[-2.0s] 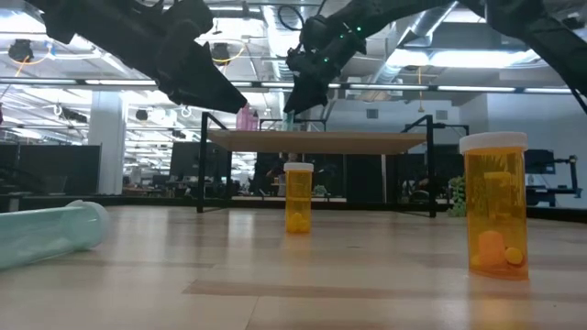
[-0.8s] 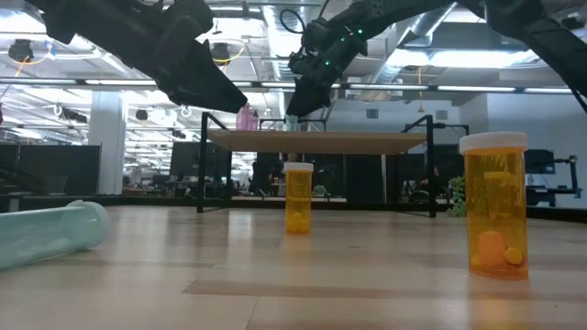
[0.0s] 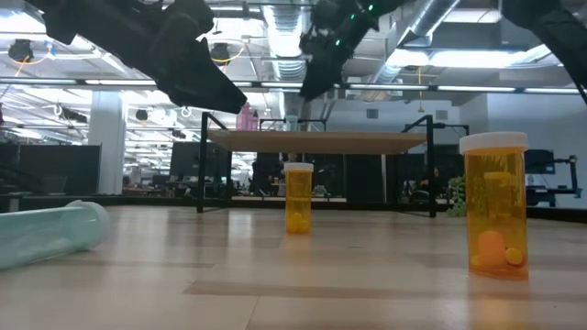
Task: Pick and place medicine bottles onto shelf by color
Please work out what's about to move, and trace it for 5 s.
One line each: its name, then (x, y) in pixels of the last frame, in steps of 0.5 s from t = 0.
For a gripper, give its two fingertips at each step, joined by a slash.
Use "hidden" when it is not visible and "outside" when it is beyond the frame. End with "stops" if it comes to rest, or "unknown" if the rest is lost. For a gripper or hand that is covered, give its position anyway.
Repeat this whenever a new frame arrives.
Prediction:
robot's left gripper: (240, 110)/(244, 103) (242, 106)/(243, 92) (242, 37)/(231, 6) (224, 22)/outside (189, 53)/(174, 11) (87, 97)/(60, 49) outside (27, 207)/(14, 166) (38, 213)/(41, 176) (5, 252)/(11, 233) (36, 226)/outside
robot's right gripper: (299, 95)/(305, 100) (322, 48)/(326, 56) (349, 10)/(350, 23) outside/(371, 10) (400, 24)/(395, 43) (399, 18)/(393, 39) (394, 13)/(388, 34) stops

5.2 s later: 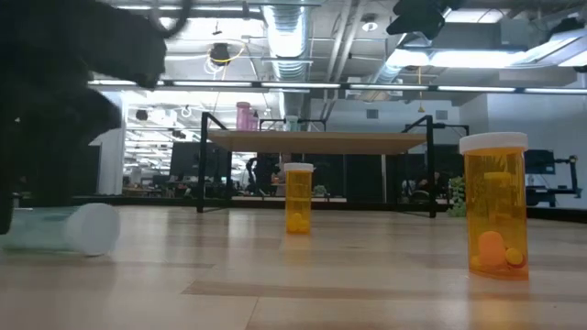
large green pill bottle: (55, 230) (53, 230) (55, 229) (59, 228) (123, 189) (202, 140) (258, 86) (278, 26) (291, 8) (299, 18) (300, 21)
robot's left gripper: (52, 220)/outside (35, 232)/outside (58, 229)/outside (41, 234)/(2, 244) (91, 216)/(66, 226) (182, 161)/(168, 168) (240, 132)/(231, 134) (257, 23)/(253, 12) (292, 26)/(292, 17) (305, 46)/(306, 39) (306, 43)/(306, 35)
robot's right gripper: (394, 12)/(388, 34) (394, 12)/(388, 34) (384, 40)/(379, 58) (384, 39)/(379, 57) (384, 38)/(379, 57) outside/(375, 11) outside outside outside/(338, 3) outside/(327, 1) outside/(306, 13)

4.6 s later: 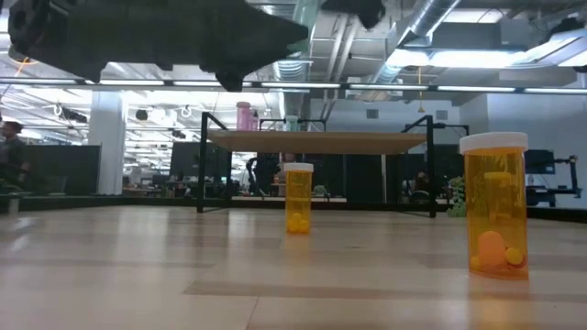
large green pill bottle: (301, 20) (300, 21) (300, 22) (300, 22) (300, 28) (301, 34) (299, 40) (297, 44) (297, 41) (298, 37) (298, 35)
robot's left gripper: (305, 42)/(306, 34) (306, 44)/(306, 36) (306, 44)/(306, 36) (306, 45)/(306, 37) (306, 53)/(307, 46) (305, 58)/(306, 51) (305, 61)/(306, 54) (304, 66)/(305, 59) (306, 58)/(306, 50) stops
robot's right gripper: outside/(321, 14) outside/(308, 13) outside/(309, 15) outside outside outside outside/(293, 4) outside/(285, 23) outside/(280, 23) outside/(285, 17) outside/(287, 19)

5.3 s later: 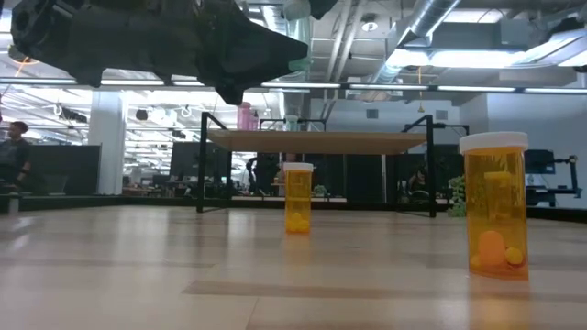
large green pill bottle: (298, 35) (298, 36) (298, 36) (299, 36) (299, 43) (293, 72) (292, 75) (291, 78) (292, 79) (289, 101) (289, 118)
robot's left gripper: (305, 61)/(306, 53) (305, 61)/(306, 53) (305, 61)/(306, 53) (304, 70)/(306, 55) (293, 116)/(296, 109) (287, 130)/(290, 127) (285, 119)/(287, 114) (271, 113)/(271, 106) (237, 99)/(235, 85) (237, 87)/(235, 71) (237, 93)/(234, 77)
robot's right gripper: outside/(288, 19) (305, 5)/(292, 27) (303, 8)/(293, 25) (304, 8)/(294, 25) (302, 18)/(293, 34) (293, 53)/(289, 64) (281, 50)/(282, 58) (288, 66)/(291, 72) (290, 67)/(294, 74) (290, 86)/(293, 92) (284, 107)/(288, 112)

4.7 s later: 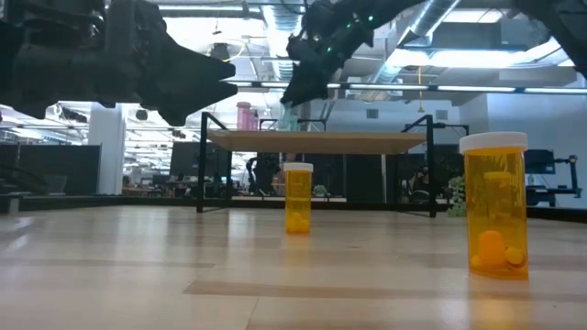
robot's left gripper: (237, 88)/(234, 72) (237, 93)/(234, 77) (237, 93)/(234, 77) (237, 93)/(234, 77) (237, 93)/(234, 77) (237, 94)/(234, 77) (237, 96)/(234, 79) (237, 100)/(234, 84) (237, 100)/(234, 83) (236, 97)/(229, 78) (237, 103)/(230, 85)
robot's right gripper: (282, 102)/(286, 108) (287, 107)/(291, 112) (287, 110)/(291, 115) (288, 112)/(292, 117) (287, 117)/(291, 122) (286, 115)/(293, 123) (289, 113)/(295, 121) (316, 58)/(318, 70) outside (329, 37)/(309, 58) (328, 57)/(316, 77)

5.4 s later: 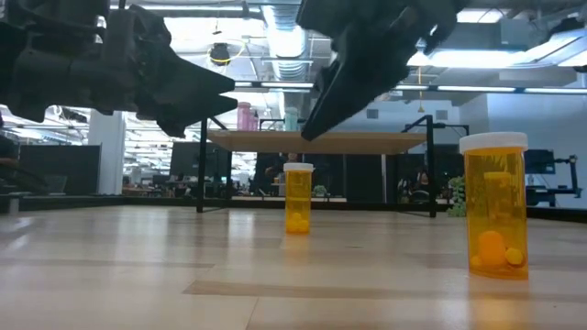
orange pill bottle: (298, 198) (298, 198) (298, 198) (298, 198) (298, 198) (298, 198) (298, 198) (300, 191) (310, 154) (320, 118) (328, 89)
robot's right gripper: (316, 128)/(306, 139) (291, 130)/(288, 141) (288, 161)/(285, 168) (294, 166)/(290, 172) (298, 170)/(294, 175) (298, 170)/(294, 175) (298, 170)/(294, 175) (297, 170)/(294, 174) (307, 138)/(304, 144) (325, 72)/(325, 81) (324, 76)/(327, 82)

